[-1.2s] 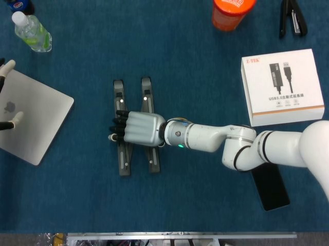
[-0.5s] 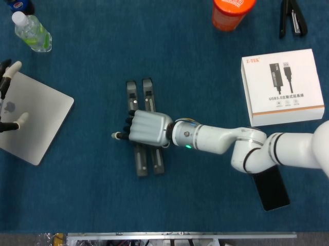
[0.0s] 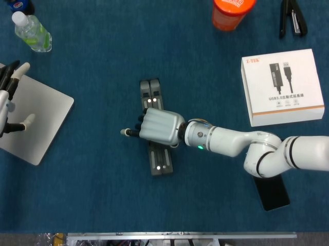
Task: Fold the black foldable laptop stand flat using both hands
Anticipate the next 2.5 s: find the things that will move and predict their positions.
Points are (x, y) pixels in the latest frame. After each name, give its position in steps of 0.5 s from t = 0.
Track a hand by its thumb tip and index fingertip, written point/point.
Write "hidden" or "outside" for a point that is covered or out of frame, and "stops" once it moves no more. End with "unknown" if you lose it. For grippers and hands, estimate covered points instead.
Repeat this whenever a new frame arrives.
left robot hand: (33, 116)/(28, 65) (34, 116)/(28, 64) (30, 113)/(23, 62) (16, 110)/(8, 59) (4, 117)/(0, 65) outside
right robot hand: (169, 145)/(122, 132) (171, 144)/(124, 133) (184, 134)/(141, 116) (229, 112)/(201, 72) (295, 107)/(291, 52) outside

